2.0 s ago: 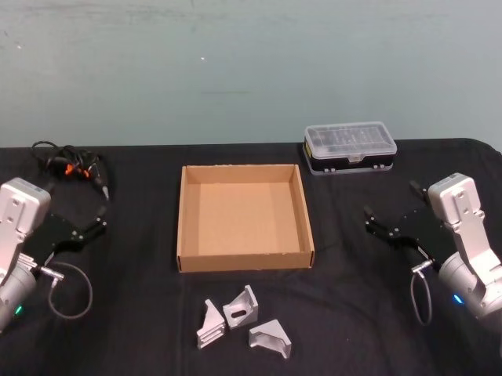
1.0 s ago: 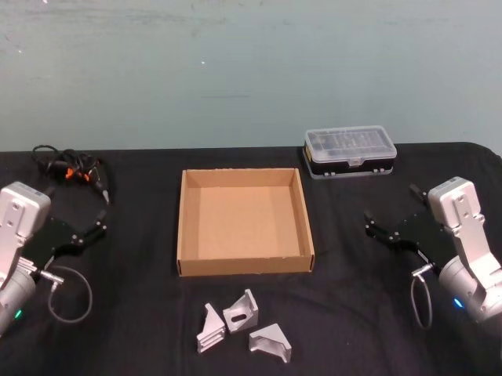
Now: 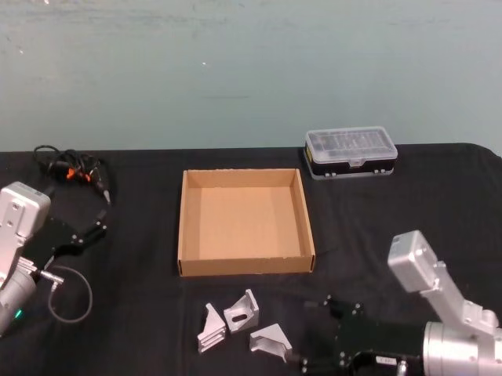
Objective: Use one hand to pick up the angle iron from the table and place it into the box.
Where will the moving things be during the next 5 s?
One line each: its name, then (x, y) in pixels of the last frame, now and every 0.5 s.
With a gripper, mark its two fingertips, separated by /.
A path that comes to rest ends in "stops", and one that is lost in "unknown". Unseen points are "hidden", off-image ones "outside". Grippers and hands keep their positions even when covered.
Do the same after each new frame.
silver angle bracket: (271, 339) (271, 339) (271, 339) (271, 339) (270, 340) (270, 342) (268, 344) (268, 326) (282, 230) (260, 182) (244, 181)
robot's right gripper: (289, 356)/(307, 306) (267, 372)/(285, 321) (258, 362)/(281, 314) (254, 356)/(279, 312) (253, 356)/(276, 315) (259, 345)/(271, 324) (262, 341)/(269, 328) (263, 322)/(270, 310) (277, 223)/(286, 214) (256, 175)/(265, 167) (239, 182)/(248, 174)

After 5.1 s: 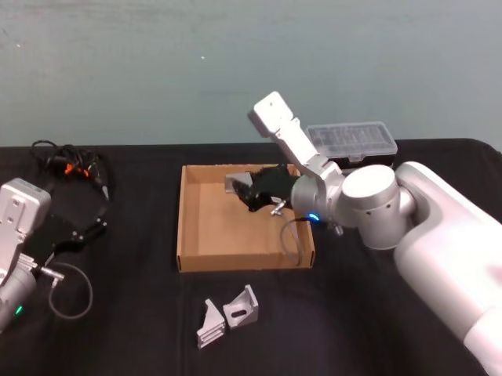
silver angle bracket: (241, 183) (237, 200) (228, 206) (220, 205) stops
robot's right gripper: (237, 185)/(245, 177) (236, 197)/(244, 189) (230, 200)/(247, 184) (224, 206)/(254, 178) (222, 209)/(253, 179) (240, 295)/(255, 249) (248, 322)/(255, 272) (236, 324)/(245, 276) (233, 325)/(243, 277) (234, 318)/(241, 283) (236, 308)/(239, 292)

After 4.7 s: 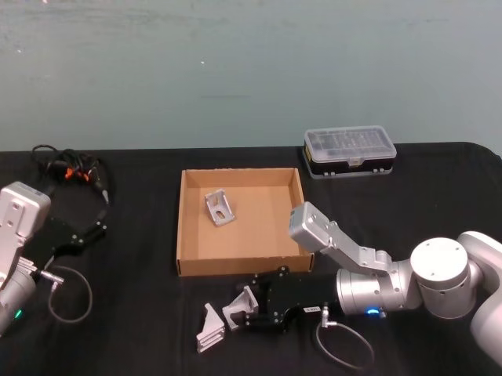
silver angle bracket: (242, 309) (246, 316) (245, 311) (243, 240) (260, 191) (261, 189) (259, 197) (258, 204) stops
robot's right gripper: (234, 313)/(240, 287) (238, 305)/(240, 294) (237, 301)/(239, 290) (235, 230)/(240, 221) (260, 174)/(267, 167) (258, 183)/(264, 177) (254, 189)/(261, 184) (251, 191)/(262, 181) (242, 197)/(269, 173) (229, 204)/(255, 170) (215, 306)/(225, 255)

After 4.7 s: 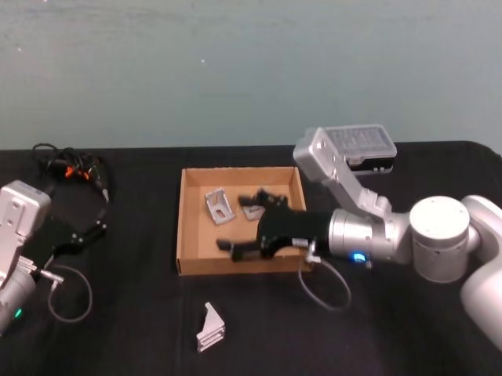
silver angle bracket: (211, 327) (211, 327) (211, 327) (211, 327) (211, 327) (211, 327) (211, 327) (211, 325) (214, 293) (224, 232) (248, 206)
robot's right gripper: (220, 241)/(240, 200) (212, 324)/(220, 272) (205, 344)/(211, 291) (199, 343)/(207, 291) (195, 347)/(203, 295) (194, 349)/(202, 298) (194, 342)/(200, 304) (194, 341)/(200, 304) (191, 324)/(199, 286) (207, 228)/(224, 200) (235, 205)/(256, 185)

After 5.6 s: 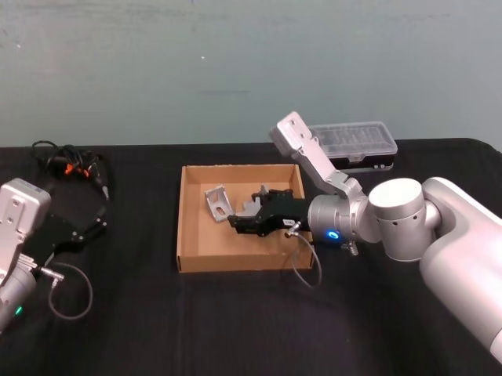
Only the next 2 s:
silver angle bracket: (249, 214) (247, 221) (245, 225) stops
robot's right gripper: (232, 219)/(253, 199) (232, 220)/(254, 199) (229, 223)/(257, 196) (226, 219)/(254, 191) (253, 187)/(287, 160)

